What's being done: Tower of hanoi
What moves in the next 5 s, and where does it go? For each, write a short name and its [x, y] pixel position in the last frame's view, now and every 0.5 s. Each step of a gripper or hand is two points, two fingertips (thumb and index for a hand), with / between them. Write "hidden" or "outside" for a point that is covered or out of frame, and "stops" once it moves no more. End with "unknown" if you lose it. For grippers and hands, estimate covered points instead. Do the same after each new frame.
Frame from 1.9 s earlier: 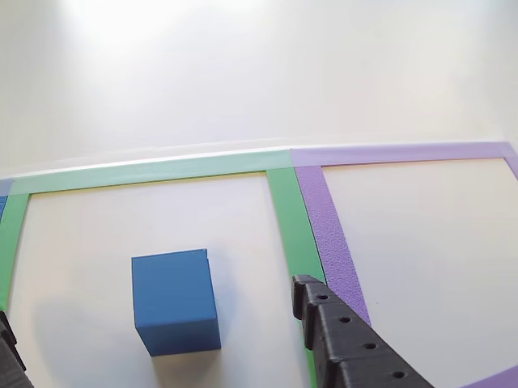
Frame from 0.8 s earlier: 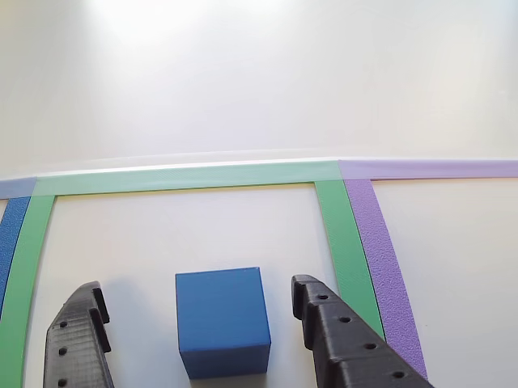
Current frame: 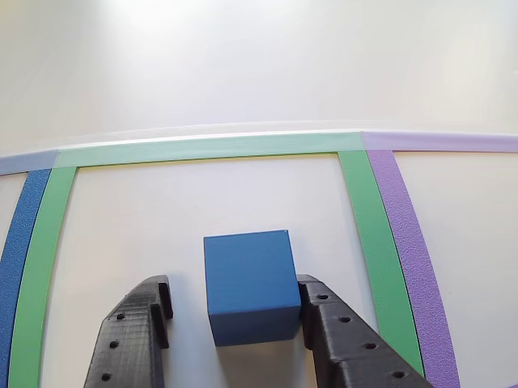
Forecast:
green block: hidden hidden hidden [50, 243] [152, 109] [146, 184] [150, 259] [166, 303] [182, 306] [209, 318] [232, 327]
orange block: hidden hidden hidden [60, 252] [154, 119] [150, 194] [155, 270] [170, 318] [184, 325] [207, 340] [228, 352]
purple block: hidden hidden hidden [73, 254] [160, 123] [157, 198] [163, 274] [178, 324] [193, 334] [215, 352] [234, 366]
black robot gripper: [163, 278]/[299, 279] [188, 279]/[300, 279] [202, 279]/[301, 279] stops

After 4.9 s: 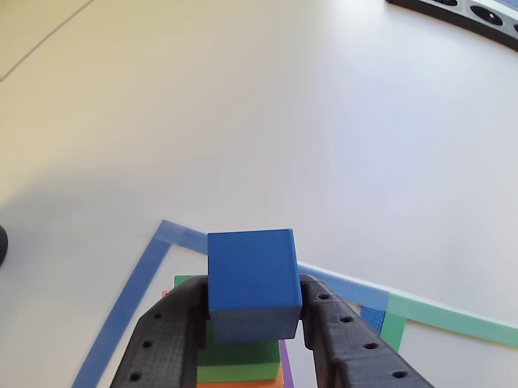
blue cube: [254, 285] [254, 285] [252, 285] [251, 300] [237, 319] [195, 307] [150, 298] [117, 297] hidden [245, 354] hidden
green block: [231, 327] [237, 326] [239, 323] [238, 334] [226, 347] [189, 326] [150, 308] [166, 323] [246, 350] [265, 352] hidden
orange block: [227, 352] [234, 353] [237, 352] [236, 361] [221, 367] [187, 337] [151, 314] [174, 330] [262, 350] [265, 355] [219, 367]
purple block: [232, 365] [239, 367] [242, 367] [239, 374] [222, 374] [190, 342] [156, 317] [184, 331] [277, 347] [280, 348] [236, 355]
black robot gripper: [202, 279]/[301, 279] [202, 279]/[301, 279] [198, 279]/[301, 279] [145, 282]/[300, 279] [110, 286]/[299, 279] [193, 284]/[299, 279] [259, 283]/[299, 279] stops

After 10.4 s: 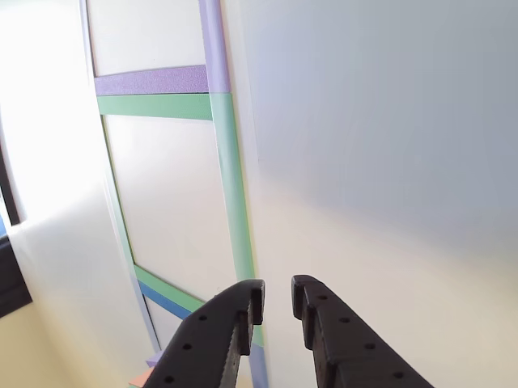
orange block: [154, 383] [154, 383] [154, 383] hidden hidden hidden [63, 3] stops
purple block: [175, 367] [175, 367] [175, 367] hidden hidden [109, 1] stops
human hand: outside outside [138, 328]/[115, 386] [157, 345]/[136, 386] [149, 223]/[124, 242] [138, 6]/[101, 0] [102, 92]/[29, 36] [5, 126]/[40, 24] outside outside outside

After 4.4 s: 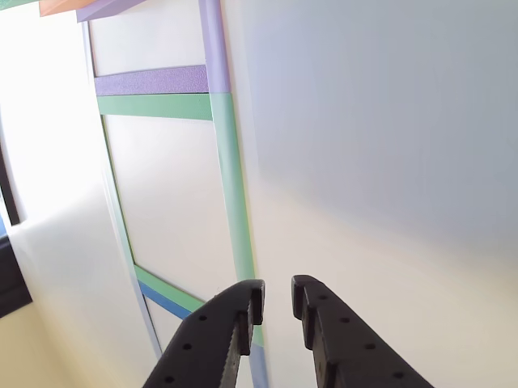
green block: [15, 2] [15, 2] [15, 2] [15, 2] [15, 2] [15, 2] [15, 2] [15, 2] [112, 39] [233, 86] [354, 133]
orange block: [63, 3] [63, 3] [63, 3] [63, 3] [63, 3] [63, 3] [63, 3] [63, 3] [148, 44] [254, 94] [359, 144]
purple block: [107, 4] [107, 4] [107, 4] [107, 4] [107, 4] [107, 4] [107, 4] [107, 4] [180, 46] [272, 99] [364, 152]

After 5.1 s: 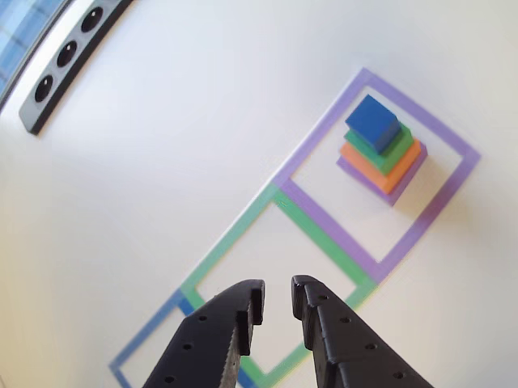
blue cube: [373, 124] [286, 169] [199, 215] [112, 260] [120, 287] [129, 315] [137, 316] [153, 323] [212, 337] [210, 308] [238, 298]
green block: [379, 142] [293, 188] [207, 234] [121, 280] [129, 315] [138, 351] [145, 359] [160, 370] [212, 378] [212, 355] [236, 344]
orange block: [380, 154] [296, 202] [211, 249] [126, 296] [133, 335] [140, 374] [145, 381] [154, 386] [198, 386] [206, 383] [229, 378]
purple block: [383, 162] [299, 211] [216, 259] [133, 307] [137, 344] [142, 380] hidden hidden hidden [201, 386] [223, 386]
black robot gripper: [259, 282]/[299, 279] [179, 289]/[299, 279] [99, 296]/[299, 279] [19, 303]/[299, 279] [11, 320]/[299, 279] [2, 336]/[299, 279] [0, 338]/[299, 279] [0, 335]/[299, 279] [1, 307]/[299, 279] [31, 297]/[299, 279] [31, 297]/[299, 279]

